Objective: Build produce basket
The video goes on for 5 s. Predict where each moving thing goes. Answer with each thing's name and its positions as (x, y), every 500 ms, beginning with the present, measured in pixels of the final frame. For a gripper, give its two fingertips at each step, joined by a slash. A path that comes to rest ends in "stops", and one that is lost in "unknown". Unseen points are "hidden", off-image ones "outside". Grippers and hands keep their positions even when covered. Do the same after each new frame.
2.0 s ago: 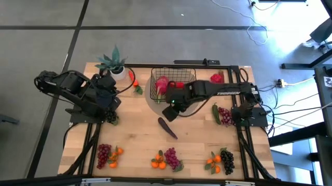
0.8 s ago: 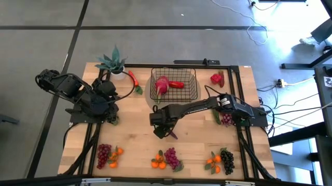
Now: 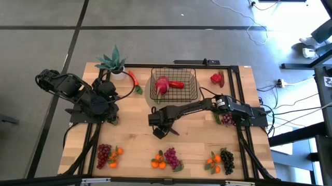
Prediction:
purple eggplant: (168, 127) (164, 123) (168, 107) hidden (181, 86) (180, 88) (180, 91) stops
robot's left gripper: (119, 95)/(121, 98) (119, 95)/(120, 98) (119, 94)/(121, 97) (119, 93)/(121, 95) (119, 89)/(121, 92) (119, 86)/(121, 88) (119, 86)/(121, 88) (119, 86)/(121, 88) (119, 87)/(121, 90) stops
robot's right gripper: (164, 128)/(166, 126) (159, 125)/(160, 122) (163, 104)/(165, 102) (169, 84)/(170, 81) (179, 86)/(180, 84) (179, 89)/(180, 87) (178, 90)/(180, 85) (177, 87)/(179, 82) (185, 91)/(190, 87) (197, 109)/(202, 105) (214, 115)/(220, 112)

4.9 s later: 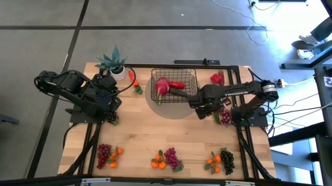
purple eggplant: (180, 93) (180, 93) (180, 93) (180, 93) (179, 95) (178, 96) (177, 97) stops
green cucumber: (216, 114) (216, 114) (213, 115) (209, 114) (206, 108) (204, 100) (191, 88) (180, 85) (178, 88) (178, 90) (179, 91)
robot's right gripper: (213, 114)/(219, 111) (216, 117)/(222, 114) (212, 119)/(217, 117) (209, 117)/(210, 116) (206, 110)/(207, 109) (204, 103)/(205, 102) (185, 81)/(186, 81) (181, 86)/(181, 85) (181, 92)/(182, 91) stops

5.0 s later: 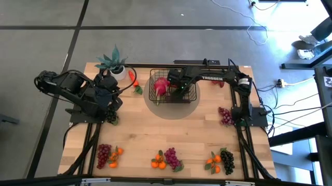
robot's left gripper: (121, 89)/(123, 92) (121, 89)/(123, 91) (121, 86)/(123, 89) (130, 76)/(132, 79) (139, 73)/(140, 76) stops
robot's right gripper: (180, 94)/(183, 90) (183, 83)/(186, 79) (203, 75)/(207, 72) (208, 70)/(212, 67) (209, 70)/(213, 66) (210, 69)/(214, 66) (207, 72)/(211, 69) (207, 71)/(211, 70) (208, 70)/(213, 68) (208, 69)/(218, 63) (211, 74)/(219, 66)

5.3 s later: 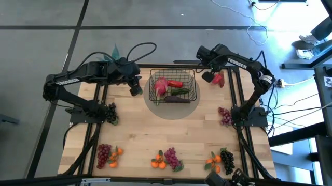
robot's right gripper: (213, 77)/(220, 69) (212, 81)/(219, 74) (212, 80)/(219, 73) (212, 80)/(220, 74) (212, 81)/(219, 75) (213, 82)/(220, 76) (213, 85)/(220, 79) (212, 83)/(219, 78) (213, 80)/(217, 77) (211, 72)/(216, 68) (195, 77)/(199, 72)

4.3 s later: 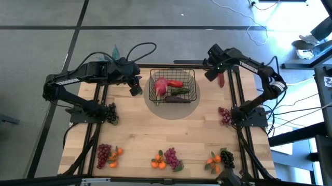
robot's left gripper: (140, 74)/(142, 77) (141, 73)/(142, 76) (141, 73)/(143, 76) (141, 73)/(143, 76) (141, 73)/(143, 77) (138, 75)/(140, 78) (125, 81)/(127, 83) (121, 85)/(124, 86) (125, 91)/(128, 91) (130, 90)/(133, 90) (130, 90)/(133, 90)
robot's right gripper: (213, 75)/(217, 71) (203, 71)/(208, 66) (187, 84)/(190, 78) (184, 89)/(186, 83) (184, 88)/(187, 80) (182, 86)/(185, 77) (181, 80)/(184, 71) (185, 75)/(188, 65) (192, 69)/(195, 59) (203, 74)/(206, 64) (214, 76)/(222, 70)

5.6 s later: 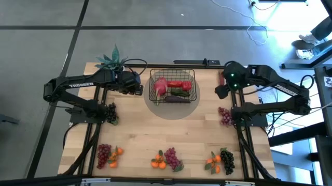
reddish-brown sweet potato: (222, 79) hidden (222, 79) (222, 79) (222, 79) (221, 80) (220, 80) (218, 81) (216, 78) (205, 70) (187, 74)
robot's right gripper: (215, 92)/(223, 88) (216, 88)/(226, 85) (214, 80)/(224, 77) (218, 79)/(227, 76) (217, 82)/(226, 79) (218, 80)/(223, 79) (220, 80)/(221, 80) (218, 82)/(219, 82) (217, 80)/(218, 79) (207, 73)/(208, 72) (186, 82)/(187, 81)

